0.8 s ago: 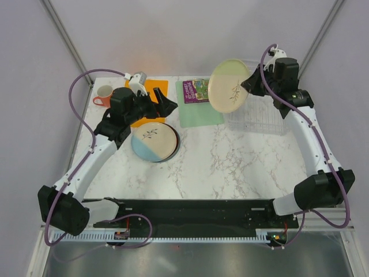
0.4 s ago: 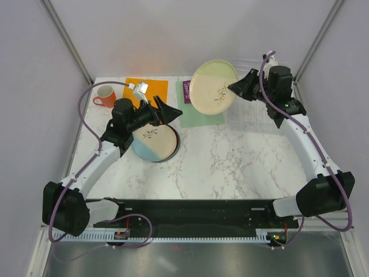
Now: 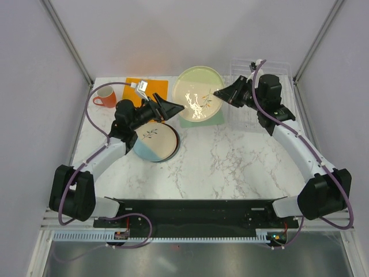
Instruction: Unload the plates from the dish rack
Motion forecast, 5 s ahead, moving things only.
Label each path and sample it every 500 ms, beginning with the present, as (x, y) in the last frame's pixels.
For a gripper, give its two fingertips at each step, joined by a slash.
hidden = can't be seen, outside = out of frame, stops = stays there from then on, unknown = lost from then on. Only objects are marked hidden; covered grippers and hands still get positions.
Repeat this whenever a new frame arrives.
green and cream plate with twig motif: (198, 94) (194, 97) (194, 96) (183, 102) (171, 108) (161, 115) (156, 122) (157, 125) (156, 127) (155, 134) (153, 138)
robot's left gripper: (176, 108)/(184, 107) (179, 106)/(185, 105) (181, 99)/(181, 99) (169, 103)/(170, 103) (160, 106)/(161, 106) (147, 116)/(149, 116) (146, 127)/(148, 126) (146, 123)/(147, 122) (144, 129)/(144, 128) (144, 139)/(145, 138) (142, 141)/(142, 140)
robot's right gripper: (216, 93)/(217, 94) (212, 97)/(213, 98) (212, 98)/(215, 100) (216, 94)/(226, 98) (223, 94)/(233, 97) (223, 95)/(233, 98) (222, 98)/(232, 102) (220, 101)/(231, 105) (220, 102)/(231, 106) (220, 104)/(230, 108) (220, 105)/(230, 109)

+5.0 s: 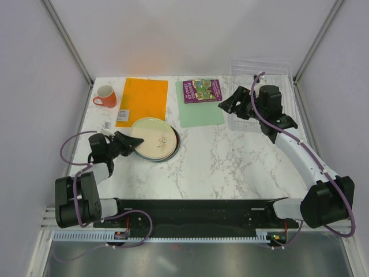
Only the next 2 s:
robot's left gripper: (142, 141)/(142, 140) (134, 143)/(140, 135) (121, 127)/(135, 119) (133, 118)/(153, 119) (149, 122)/(171, 127)
robot's right gripper: (220, 105)/(230, 109) (219, 105)/(230, 109) (226, 110)/(239, 113) (242, 116)/(257, 116) (253, 118)/(270, 119)

